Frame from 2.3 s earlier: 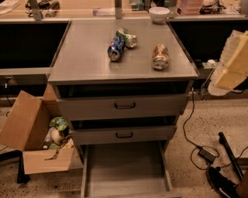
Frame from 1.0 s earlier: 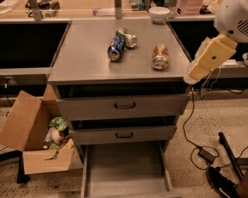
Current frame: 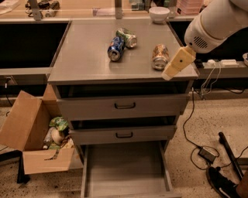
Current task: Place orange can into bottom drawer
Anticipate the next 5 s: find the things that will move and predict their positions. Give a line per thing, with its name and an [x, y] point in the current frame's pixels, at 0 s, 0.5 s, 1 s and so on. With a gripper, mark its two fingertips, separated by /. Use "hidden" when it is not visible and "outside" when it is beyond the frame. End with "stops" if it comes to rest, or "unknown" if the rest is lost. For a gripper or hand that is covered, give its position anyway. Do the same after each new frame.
orange can: [160, 57] [160, 57] [160, 57] [160, 57] [160, 57] [160, 57] [160, 57] [160, 57] [159, 56] [158, 54] [159, 51]
robot gripper with yellow fingers: [166, 77]/[195, 22] [161, 70]/[192, 24] [156, 63]/[189, 26] [152, 58]/[187, 30] [149, 58]/[187, 38] [147, 58]/[186, 45] [146, 59]/[186, 50] [149, 62]/[179, 54] [152, 63]/[170, 57] [153, 63]/[166, 55] [155, 59]/[164, 46]

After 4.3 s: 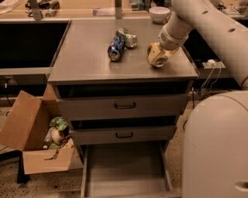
orange can: [157, 55] [159, 52] [156, 52] [150, 52] [148, 53] [149, 64] [148, 82] [147, 103] [146, 119] [145, 133] [143, 147]
robot gripper with yellow fingers: [152, 64]/[167, 57] [155, 60]/[164, 49] [154, 60]/[162, 48] [152, 61]/[159, 50] [152, 62]/[158, 51] [152, 74]/[159, 59] [152, 91]/[158, 75] [151, 112]/[156, 94] [150, 127]/[154, 110] [149, 141]/[152, 123] [147, 154]/[150, 137]

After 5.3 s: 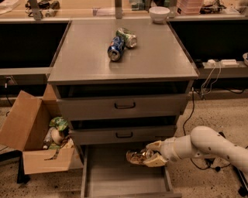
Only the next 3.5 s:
orange can: [141, 157] [139, 159] [136, 166] [133, 171] [131, 173] [131, 175] [131, 178] [141, 180]
robot gripper with yellow fingers: [145, 163]/[147, 147] [143, 165]/[146, 149] [139, 171]/[141, 156] [136, 176]/[138, 162] [134, 178]/[136, 165] [133, 180]/[134, 168] [132, 182]/[133, 170] [135, 187]/[137, 163]

